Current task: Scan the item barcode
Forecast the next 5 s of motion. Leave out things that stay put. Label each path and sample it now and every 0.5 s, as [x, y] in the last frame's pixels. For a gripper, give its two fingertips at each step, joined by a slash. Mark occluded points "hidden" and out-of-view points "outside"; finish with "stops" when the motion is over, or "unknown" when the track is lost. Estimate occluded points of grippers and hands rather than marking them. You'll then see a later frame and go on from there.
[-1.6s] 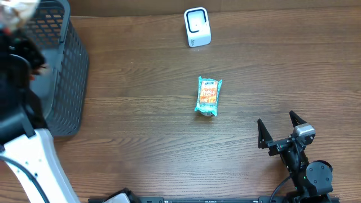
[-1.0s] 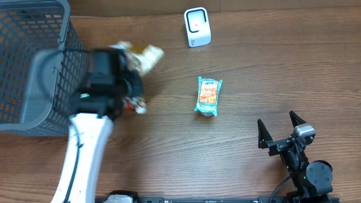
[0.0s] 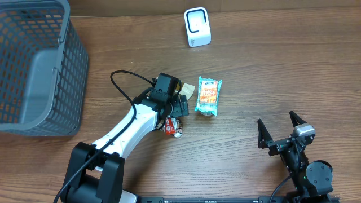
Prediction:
robot's left gripper: [158, 111]/[183, 107] [159, 90]/[186, 86] [149, 65]/[180, 62] [90, 50]/[123, 39] stops

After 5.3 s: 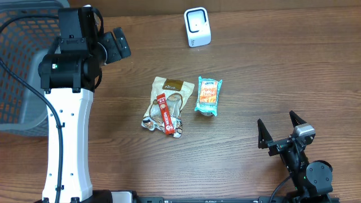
robot's right gripper: [260, 121]/[290, 113] [260, 121]/[290, 113] [260, 121]/[290, 113] [260, 121]/[290, 113] [260, 121]/[290, 113] [260, 121]/[290, 113] [260, 121]/[290, 113] [259, 122]/[287, 113] [275, 112]/[305, 105] [251, 63]/[279, 61] [213, 83]/[225, 83]

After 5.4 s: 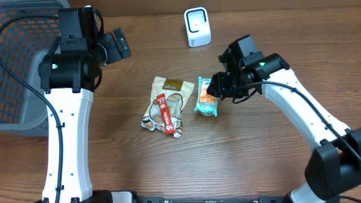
small orange pack: [209, 92] [210, 92] [214, 86] [226, 89] [242, 101] [250, 106] [251, 107] hidden hidden hidden hidden
robot's right gripper: [208, 92]/[220, 93] [211, 93]/[220, 93] [213, 91]/[213, 91] [237, 86]/[237, 86] [248, 102]/[248, 102] [255, 107]/[265, 109] [244, 99]/[253, 101] [242, 105]/[250, 107] [243, 105]/[252, 107] [243, 108]/[252, 109] [249, 109]/[249, 109]

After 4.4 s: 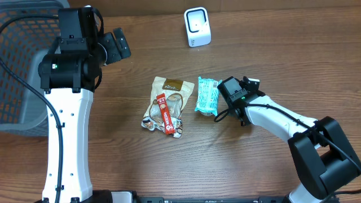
robot's right gripper: [243, 108]/[252, 109] [247, 109]/[251, 109] [246, 101]/[246, 101] [243, 96]/[243, 96] [244, 109]/[248, 111] [243, 109]/[248, 111] [247, 109]/[252, 112] [249, 107]/[256, 110] [254, 92]/[266, 95] [219, 97]/[233, 97] [212, 99]/[225, 99]

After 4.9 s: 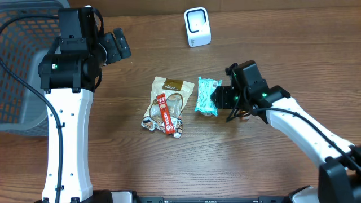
teal packet: [208, 96] [207, 97] [206, 97] [199, 99] [191, 102] [188, 105] [197, 110] [199, 112] stops
green-lidded jar: [208, 104] [207, 105] [206, 105] [207, 105] [207, 104] [208, 104] [215, 104] [218, 104] stops
robot's right gripper: [212, 98]/[226, 98] [212, 98]/[223, 98] [213, 97]/[213, 97] [199, 100]/[199, 100] [184, 101]/[184, 101] [195, 106]/[195, 106] [202, 108]/[204, 108] [194, 105]/[211, 103] [243, 96]/[273, 97] [251, 93]/[282, 96] [251, 93]/[282, 96]

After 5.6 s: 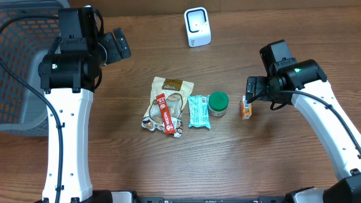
robot's right gripper: [251, 93]/[282, 96] [251, 93]/[282, 96] [251, 93]/[282, 96] [251, 93]/[282, 96] [251, 93]/[282, 96] [251, 93]/[282, 96] [251, 93]/[282, 96] [248, 85]/[279, 89] [236, 80]/[259, 85] [241, 64]/[260, 67] [221, 73]/[248, 74]

